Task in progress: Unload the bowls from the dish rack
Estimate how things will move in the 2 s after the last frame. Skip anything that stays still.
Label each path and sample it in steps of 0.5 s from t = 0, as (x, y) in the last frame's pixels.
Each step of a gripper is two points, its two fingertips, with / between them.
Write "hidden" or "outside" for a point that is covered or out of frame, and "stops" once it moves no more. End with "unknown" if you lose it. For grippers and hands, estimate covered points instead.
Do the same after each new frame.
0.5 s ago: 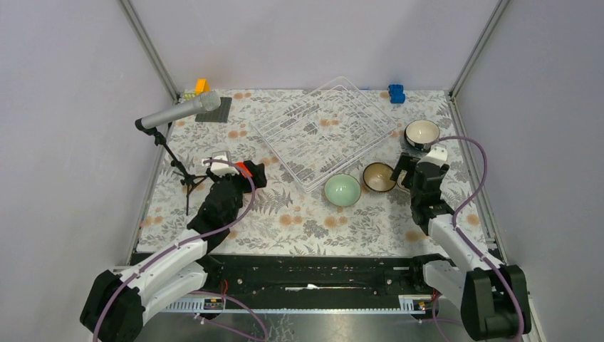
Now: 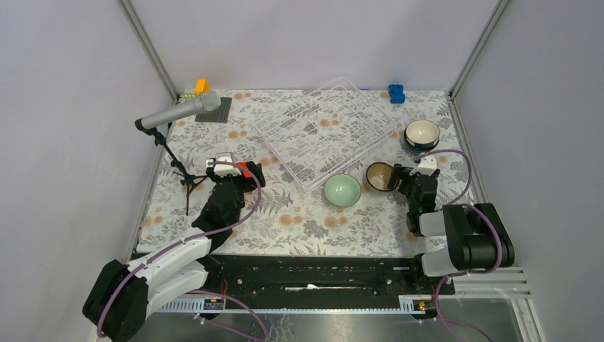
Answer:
robot's left gripper: (233, 167)/(259, 163) (227, 166)/(254, 162) (216, 165)/(242, 163) (207, 164)/(232, 161) (209, 165)/(235, 162)

